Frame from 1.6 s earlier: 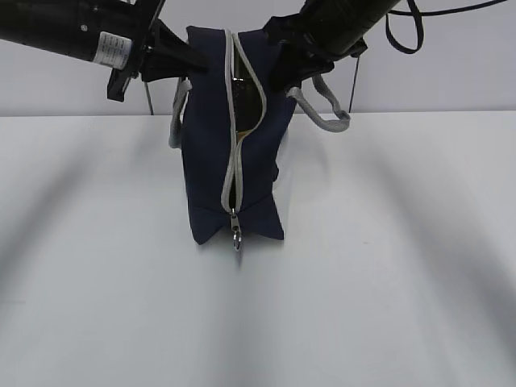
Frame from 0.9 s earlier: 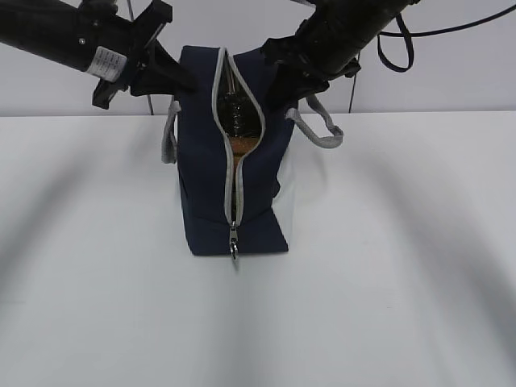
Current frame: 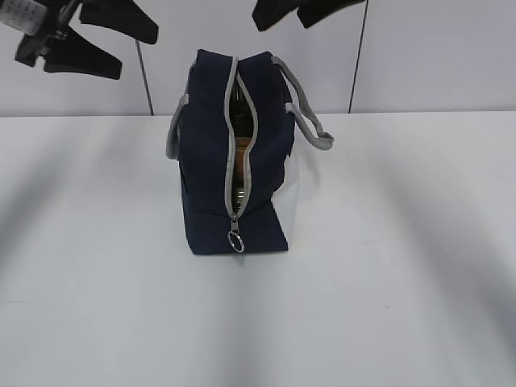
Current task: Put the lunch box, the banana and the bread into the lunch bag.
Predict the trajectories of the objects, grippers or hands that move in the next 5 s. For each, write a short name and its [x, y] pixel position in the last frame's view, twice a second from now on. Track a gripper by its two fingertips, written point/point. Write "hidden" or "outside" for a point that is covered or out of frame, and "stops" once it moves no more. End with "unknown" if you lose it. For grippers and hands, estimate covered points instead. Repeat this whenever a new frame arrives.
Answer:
robot's left gripper: [129, 70]/[156, 42] [56, 48]/[88, 28] [86, 51]/[117, 31] [85, 56]/[116, 40] [83, 57]/[114, 41] [70, 63]/[102, 52] stops
robot's right gripper: [260, 29]/[296, 24] [264, 51]/[299, 41] [284, 140]/[318, 119] [289, 176]/[321, 153] [261, 278]/[275, 247] [254, 232]/[278, 202] [237, 254]/[266, 229] [233, 269]/[259, 245] [235, 274]/[253, 253] [225, 260]/[236, 248] [229, 251]/[229, 251]

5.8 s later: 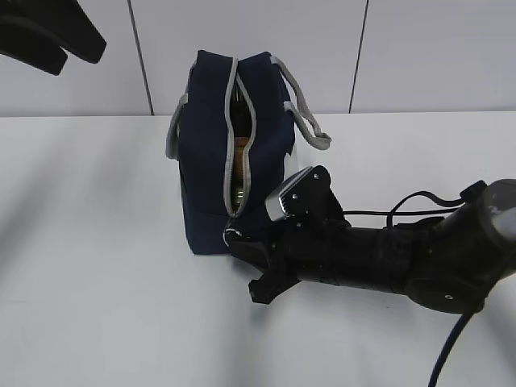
navy lunch bag: [236, 155] [235, 154] [234, 153] [229, 150] [227, 148] [226, 149] [226, 143] [227, 133] [228, 130] [228, 138] [229, 143]
robot's left gripper: [68, 65]/[99, 55] [68, 64]/[100, 54] [69, 64]/[100, 54] [76, 67]/[107, 57] [103, 101]/[131, 92] [131, 130]/[155, 124] [138, 133]/[161, 129] [141, 121]/[164, 117] [151, 129]/[174, 125] [154, 125]/[176, 122] [156, 123]/[178, 121]
robot's right gripper: [231, 249]/[231, 249] [220, 238]/[220, 238] [230, 206]/[230, 206] [207, 165]/[207, 165] [204, 126]/[204, 126] [209, 96]/[209, 96] [217, 69]/[217, 69] [214, 43]/[214, 43] [216, 21]/[216, 21] [214, 17]/[214, 17] [217, 32]/[217, 32]

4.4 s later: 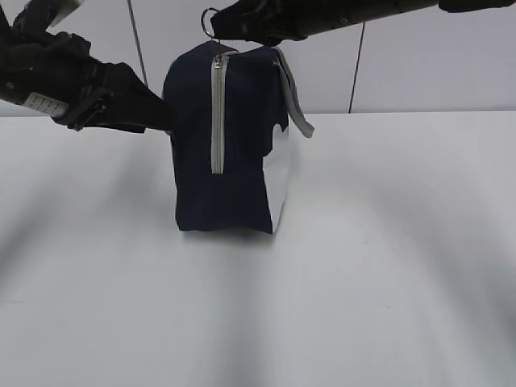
navy lunch bag: [228, 137] [229, 142] [229, 147] [229, 148] [229, 148] [228, 148] [229, 149] [229, 151] [229, 152] [228, 154] [226, 168]
robot's left gripper: [154, 124]/[176, 121] [155, 125]/[176, 123] [155, 112]/[177, 112] [162, 120]/[181, 119] [171, 132]/[187, 130] [185, 137]/[189, 136] [188, 138]/[189, 138] [189, 142]/[190, 142] [189, 150]/[189, 150] [188, 158]/[188, 158] [188, 179]/[188, 179]
robot's right gripper: [215, 28]/[215, 28] [216, 26]/[216, 26] [219, 38]/[219, 38] [219, 38]/[219, 38] [219, 38]/[219, 38] [219, 37]/[219, 37] [217, 18]/[217, 18] [219, 20]/[219, 20] [214, 7]/[214, 7] [231, 24]/[231, 24] [227, 38]/[227, 38]

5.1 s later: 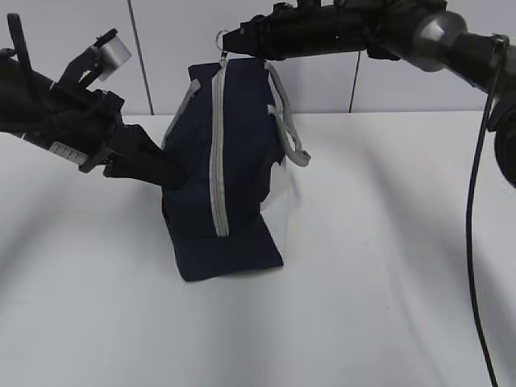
navy lunch bag: [226, 171] [224, 178] [225, 177] [225, 176] [226, 176] [227, 176] [227, 176] [227, 175] [228, 167] [230, 162] [230, 160]
robot's left gripper: [187, 182]/[187, 182] [185, 189]/[185, 189] [178, 166]/[198, 164] [137, 69]/[162, 56] [162, 69]/[181, 46] [192, 80]/[208, 58] [192, 77]/[205, 58] [202, 78]/[207, 72] [211, 65]/[212, 64] [217, 57]/[217, 56] [216, 61]/[217, 61]
robot's right gripper: [227, 42]/[227, 42] [223, 53]/[223, 53] [229, 46]/[229, 46] [229, 47]/[229, 47] [229, 47]/[229, 47] [229, 47]/[229, 47] [229, 47]/[229, 47] [229, 47]/[229, 47] [231, 39]/[231, 39] [235, 43]/[235, 43] [237, 72]/[237, 72]

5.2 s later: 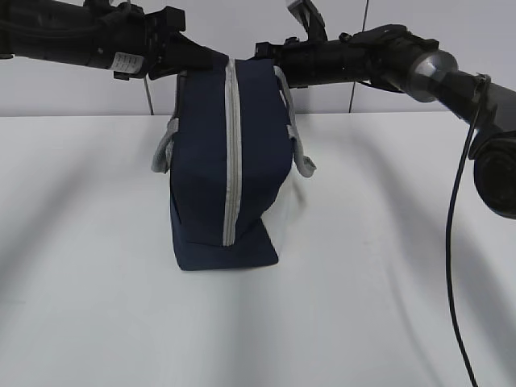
robot's left gripper: [216, 61]/[216, 61] [197, 61]/[222, 44] [165, 44]/[195, 33] [123, 67]/[156, 60] [64, 85]/[101, 81] outside/[37, 149] outside outside stops
robot's right gripper: [237, 73]/[237, 73] [230, 48]/[249, 53] [232, 18]/[251, 24] [244, 11]/[265, 20] [269, 26]/[294, 35] [306, 59]/[341, 57] [302, 117]/[341, 105] [341, 133]/[381, 116] [383, 124]/[427, 104] [405, 156]/[448, 132] [431, 214]/[471, 185]

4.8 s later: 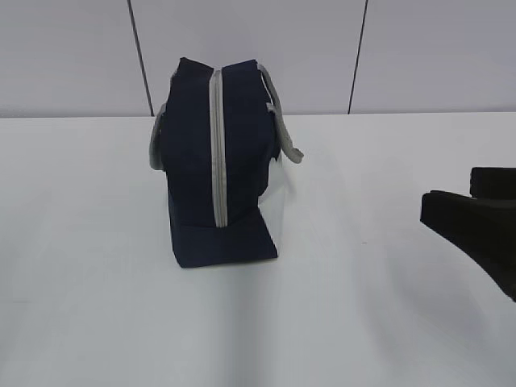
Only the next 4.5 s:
robot's right gripper: [422, 206]/[463, 179] [468, 201]/[514, 181] outside outside outside stops

